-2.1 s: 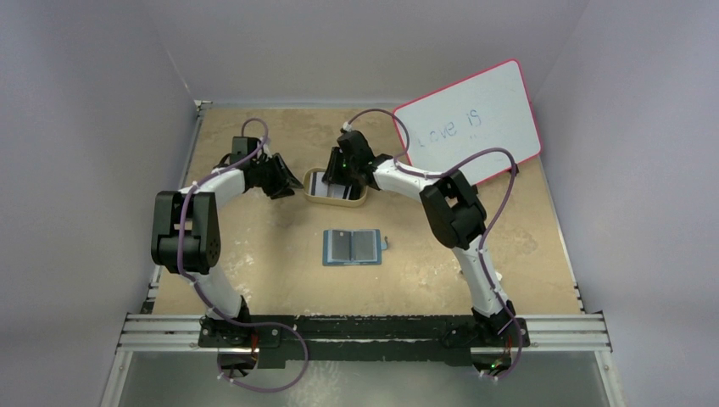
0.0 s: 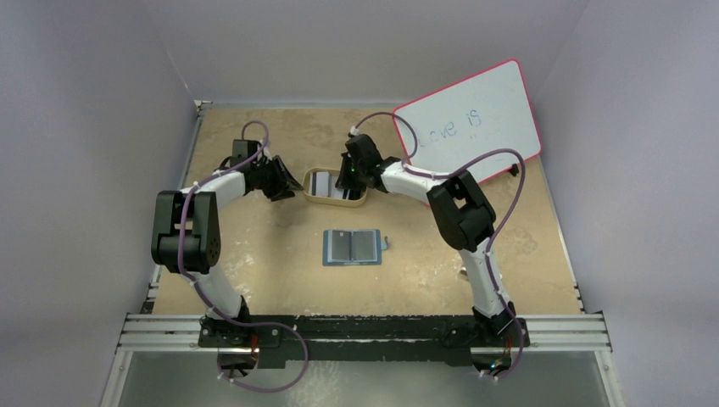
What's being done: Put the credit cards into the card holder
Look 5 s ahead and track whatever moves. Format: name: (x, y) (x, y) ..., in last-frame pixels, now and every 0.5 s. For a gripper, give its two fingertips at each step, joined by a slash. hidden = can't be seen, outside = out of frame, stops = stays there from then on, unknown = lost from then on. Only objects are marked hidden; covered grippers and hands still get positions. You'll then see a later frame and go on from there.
robot's left gripper: (295, 193)/(302, 188) (295, 183)/(301, 178) (297, 187)/(303, 183) (296, 185)/(300, 182) (308, 166)/(323, 164) (305, 182)/(325, 183) (306, 186)/(326, 188) (308, 187)/(325, 188) (313, 183)/(329, 184) (316, 182)/(333, 182) (326, 190)/(341, 190)
robot's right gripper: (338, 184)/(338, 184) (327, 181)/(338, 183) (325, 181)/(330, 181) (332, 191)/(335, 191) (352, 163)/(365, 164) (356, 178)/(369, 179) (355, 180)/(368, 181) (355, 180)/(368, 182) (356, 181)/(368, 182) (351, 177)/(360, 179) (342, 172)/(346, 174)

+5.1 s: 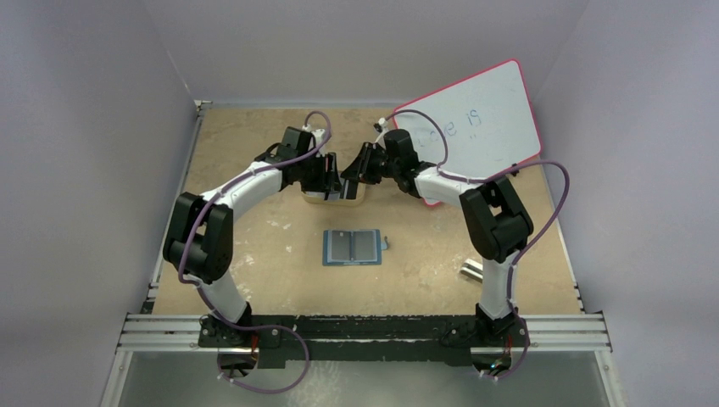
white card with black stripe: (348, 188) (348, 188) (347, 187) (347, 187) (353, 188) (355, 186) (356, 185) (359, 211) (356, 220) (356, 207) (356, 200)
robot's left gripper: (328, 190)/(342, 189) (327, 191)/(341, 191) (321, 196)/(338, 196) (320, 185)/(338, 185) (291, 181)/(308, 178) (292, 188)/(308, 185) (311, 183)/(324, 178) (328, 216)/(337, 212) (340, 221)/(350, 213) (350, 201)/(350, 200) (349, 193)/(349, 192)
robot's right gripper: (343, 175)/(346, 176) (343, 175)/(343, 175) (346, 173)/(346, 173) (349, 173)/(349, 174) (351, 173)/(358, 175) (358, 172)/(358, 172) (358, 165)/(358, 165) (361, 197)/(361, 197) (357, 204)/(357, 204) (360, 194)/(363, 196) (361, 205)/(363, 207)

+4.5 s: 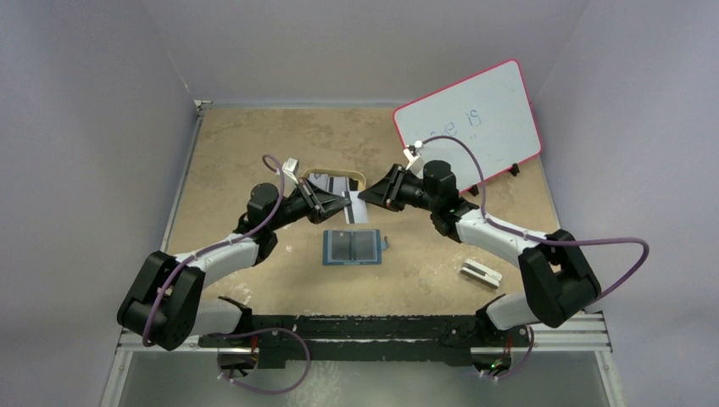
white card with black stripe: (356, 207) (356, 200) (355, 207) (359, 217) (359, 220) (359, 220) (360, 223) (361, 231) (361, 240) stops
robot's left gripper: (350, 201)/(350, 200) (349, 193)/(349, 192) (349, 202)/(349, 201) (354, 211)/(354, 210) (354, 215)/(354, 214) (354, 213)/(355, 212) (353, 216)/(355, 212) (326, 236)/(333, 234) (325, 246)/(329, 245) stops
robot's right gripper: (360, 194)/(364, 196) (361, 205)/(363, 207) (367, 194)/(371, 197) (365, 198)/(366, 200) (364, 200)/(368, 203) (364, 201)/(366, 202) (363, 207)/(363, 207) (366, 216)/(366, 216) (364, 228)/(364, 228) stops

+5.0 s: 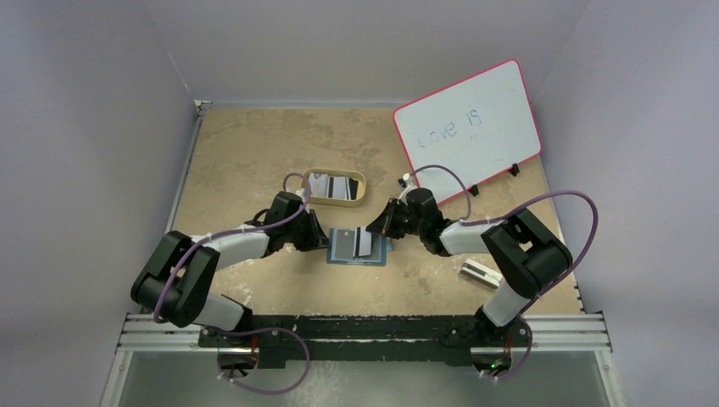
white card with black stripe: (363, 243) (361, 246) (361, 247) (361, 248) (359, 248) (357, 246) (354, 244) (353, 246) (349, 246) stops
robot's right gripper: (367, 228)/(367, 228) (364, 233)/(364, 233) (366, 235)/(366, 235) (367, 236)/(367, 236) (364, 235)/(364, 235) (361, 233)/(361, 233) (356, 230)/(360, 231) (358, 231)/(368, 233) (346, 236)/(354, 237) stops

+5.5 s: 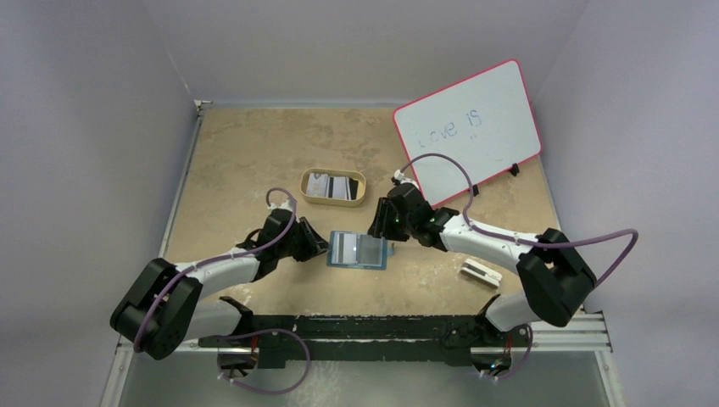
robot's left gripper: (326, 248)/(330, 245) (318, 246)/(327, 242) (330, 244)/(338, 239) (328, 243)/(338, 237) (325, 245)/(334, 241) (311, 241)/(325, 236) (329, 245)/(339, 237) (346, 233)/(351, 224) (359, 234)/(362, 231) (359, 237)/(363, 236) (360, 238)/(364, 238)
robot's right gripper: (370, 231)/(382, 233) (387, 242)/(398, 243) (394, 246)/(394, 246) (398, 249)/(398, 249) (372, 232)/(372, 232) (381, 231)/(381, 231) (384, 245)/(384, 245) (379, 241)/(379, 241) (375, 244)/(375, 244) (376, 238)/(381, 239) (384, 240)/(385, 241)

